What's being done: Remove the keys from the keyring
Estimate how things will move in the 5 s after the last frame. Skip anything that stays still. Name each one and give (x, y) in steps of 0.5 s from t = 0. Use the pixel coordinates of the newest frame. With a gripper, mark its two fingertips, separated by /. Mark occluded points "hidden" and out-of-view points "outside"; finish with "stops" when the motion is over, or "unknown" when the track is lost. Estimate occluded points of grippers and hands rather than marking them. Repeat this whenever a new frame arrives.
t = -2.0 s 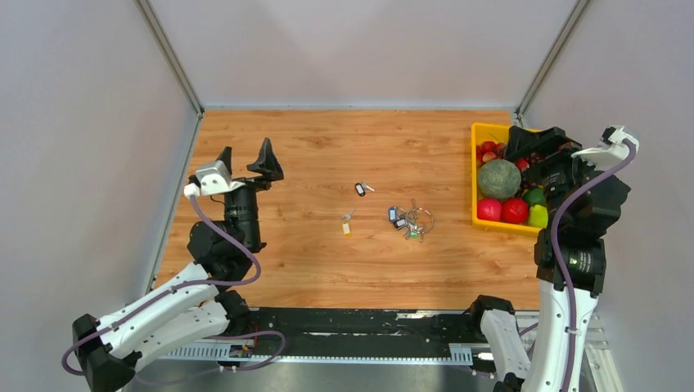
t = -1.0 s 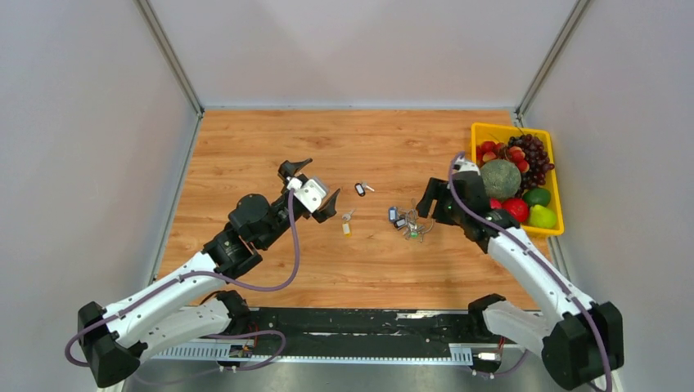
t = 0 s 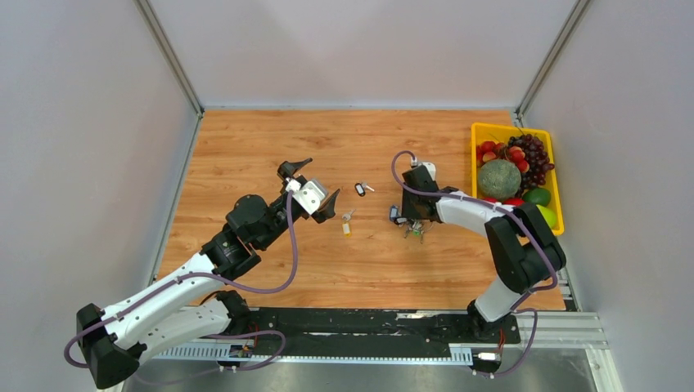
metal keyring with tagged keys: (413, 222) (414, 219) (398, 206) (390, 206) (379, 219) (374, 223) (352, 238) (378, 240) (344, 241) (345, 230) (347, 223)
key with blue tag: (394, 213) (399, 203) (382, 193) (376, 199) (363, 217) (354, 219) (349, 219) (350, 220) (349, 221) (347, 215) hidden
robot's left gripper: (312, 160)/(338, 188) (312, 160)/(339, 188) (327, 167)/(348, 199) (347, 186)/(359, 224) (353, 196)/(360, 230) (358, 215)/(359, 222) (357, 217)/(357, 217) (357, 220)/(357, 220) (357, 221)/(357, 221) (355, 211)/(355, 211) (338, 192)/(338, 192)
robot's right gripper: (408, 212)/(418, 212) (404, 203)/(405, 203) (397, 192)/(398, 192) (386, 194)/(387, 193) (374, 213)/(375, 212) (368, 216)/(369, 215) (373, 232)/(380, 211) (373, 233)/(381, 218) (376, 241)/(385, 227) (374, 229)/(388, 214) (361, 225)/(376, 212)

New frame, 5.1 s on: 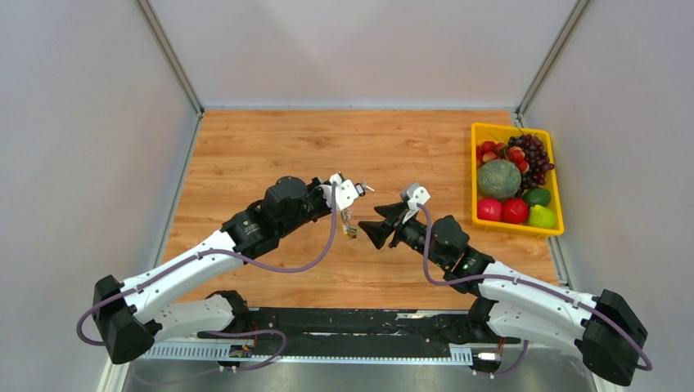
metal keyring with tagged keys: (348, 222) (337, 209) (321, 245) (319, 250) (321, 254) (327, 252) (326, 245) (324, 250) (329, 254) (335, 248) (332, 248)
robot's left gripper: (333, 188)/(333, 188) (323, 194)/(323, 194) (320, 223)/(320, 223) (325, 230)/(325, 230) (327, 234)/(327, 234) stops
robot's right gripper: (359, 222)/(374, 209) (356, 222)/(369, 207) (341, 246)/(348, 226) (328, 245)/(336, 225) (325, 239)/(328, 230) (324, 241)/(329, 229) (326, 241)/(329, 232) stops

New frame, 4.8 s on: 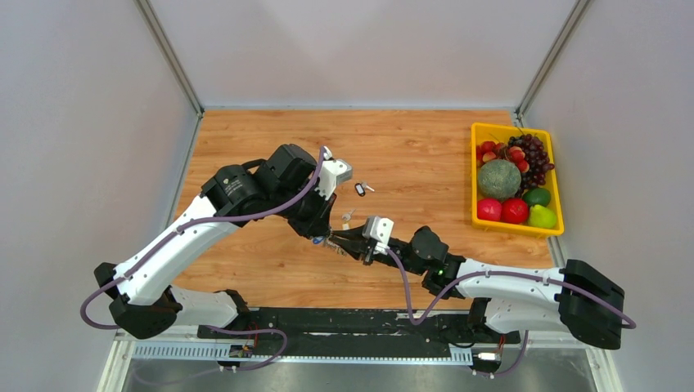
metal keyring with tagged keys: (334, 245) (329, 254) (332, 256) (337, 249) (337, 248) (339, 248) (342, 251) (342, 255) (348, 252) (349, 253) (347, 242)
key with blue tag: (318, 240) (319, 241) (319, 241) (320, 241) (320, 243) (318, 246) (320, 249) (325, 251) (329, 248) (334, 247) (328, 231)
robot's left gripper: (328, 234)/(328, 234) (329, 234)/(329, 234) (329, 235)/(329, 235) (331, 236)/(331, 236) (331, 237)/(331, 237) (328, 240)/(328, 240) (331, 243)/(331, 243) (334, 243)/(334, 243) (339, 243)/(339, 243) (345, 241)/(345, 241) (336, 221)/(336, 221)
robot's right gripper: (329, 237)/(331, 232) (328, 240)/(331, 231) (329, 238)/(331, 232) (329, 239)/(331, 232) (330, 236)/(330, 234) (333, 232)/(333, 231) (333, 232)/(334, 232) (335, 232)/(335, 231) (341, 232)/(341, 232) (347, 232)/(347, 232) (345, 225)/(345, 224)

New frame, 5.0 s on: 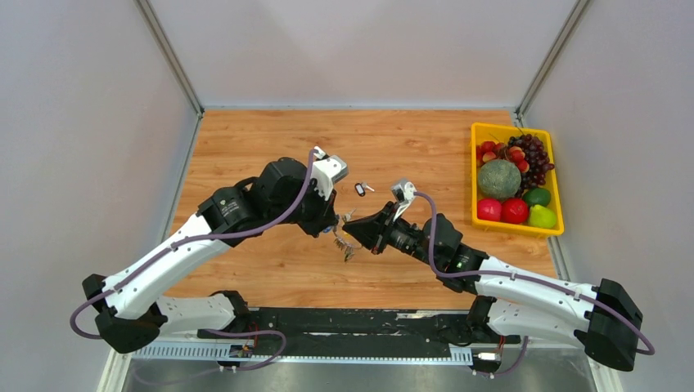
metal keyring with tagged keys: (347, 241) (349, 244) (346, 249) (353, 245) (370, 230) (392, 220) (406, 221) (394, 221) (376, 240) (367, 246) (363, 240)
key with blue tag: (327, 230) (327, 236) (326, 241) hidden hidden (333, 253) hidden (350, 235) stops
robot's left gripper: (336, 220)/(336, 220) (338, 228)/(338, 228) (338, 236)/(338, 236) (339, 241)/(339, 241) (351, 285)/(351, 285) (343, 230)/(343, 230) (349, 220)/(349, 220) (337, 200)/(359, 218) (353, 209)/(362, 240) (362, 235)/(361, 246) (357, 233)/(357, 233)
robot's right gripper: (345, 224)/(345, 223) (344, 222)/(344, 222) (342, 226)/(342, 226) (342, 230)/(343, 230) (365, 209)/(366, 209) (393, 211)/(394, 210) (408, 215)/(409, 215) (397, 217)/(397, 217) (376, 218)/(376, 217) (366, 230)/(366, 229) (375, 238)/(387, 211)

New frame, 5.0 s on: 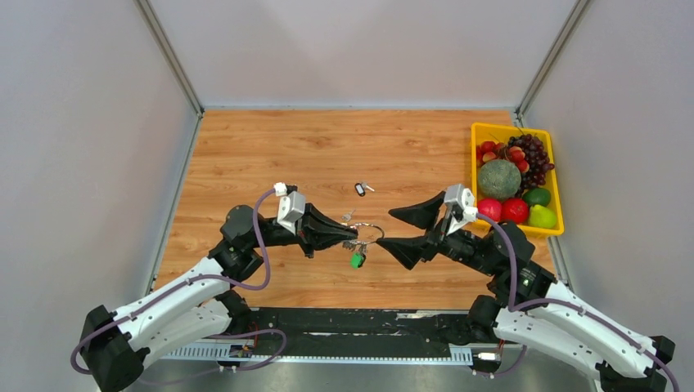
metal keyring with tagged keys: (363, 239) (362, 236) (362, 227) (364, 209) (355, 207) (350, 210) (352, 212) (365, 220) (348, 232) (360, 256) (349, 254)
robot's left gripper: (357, 233)/(357, 233) (354, 231)/(354, 231) (351, 217)/(352, 247) (340, 222)/(344, 253) (349, 222)/(352, 249) (353, 231)/(354, 237) (354, 235)/(354, 236) (346, 232)/(346, 232) (345, 232)/(345, 232) (349, 236)/(349, 236) (348, 240)/(348, 240)
robot's right gripper: (377, 238)/(388, 212) (376, 243)/(385, 221) (367, 228)/(368, 228) (376, 207)/(376, 207) (366, 206)/(366, 206) (361, 208)/(361, 207) (361, 207)/(361, 207) (377, 214)/(378, 213) (390, 230)/(399, 212) (372, 248)/(380, 227) (360, 258)/(364, 237)

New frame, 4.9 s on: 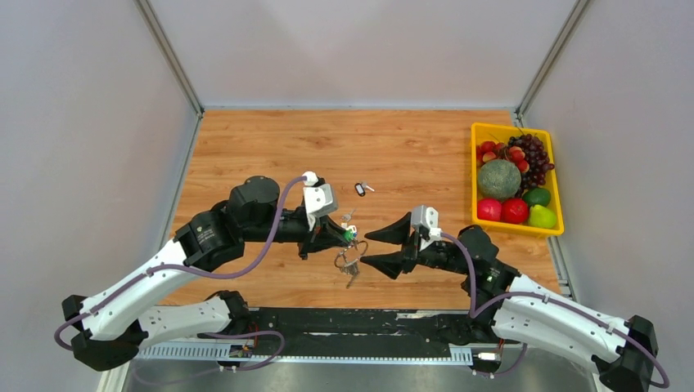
metal keyring with tagged keys: (350, 256) (344, 244) (344, 243) (351, 243) (341, 248) (350, 245) (355, 239) (352, 231) (350, 229) (348, 234) (349, 245)
robot's left gripper: (348, 239)/(348, 239) (350, 242)/(350, 242) (348, 235)/(348, 235) (352, 237)/(352, 237) (352, 238)/(352, 238) (341, 239)/(343, 246) (336, 234)/(344, 263) (348, 232)/(355, 264) (359, 236)/(362, 245) (351, 242)/(351, 242) (348, 237)/(348, 237)
robot's right gripper: (360, 257)/(365, 236) (366, 258)/(369, 236) (362, 262)/(364, 238) (343, 261)/(347, 236) (343, 248)/(343, 247) (356, 243)/(356, 243) (361, 233)/(361, 233) (355, 234)/(355, 233) (353, 232)/(353, 231) (356, 229)/(356, 229) (357, 249)/(362, 235)

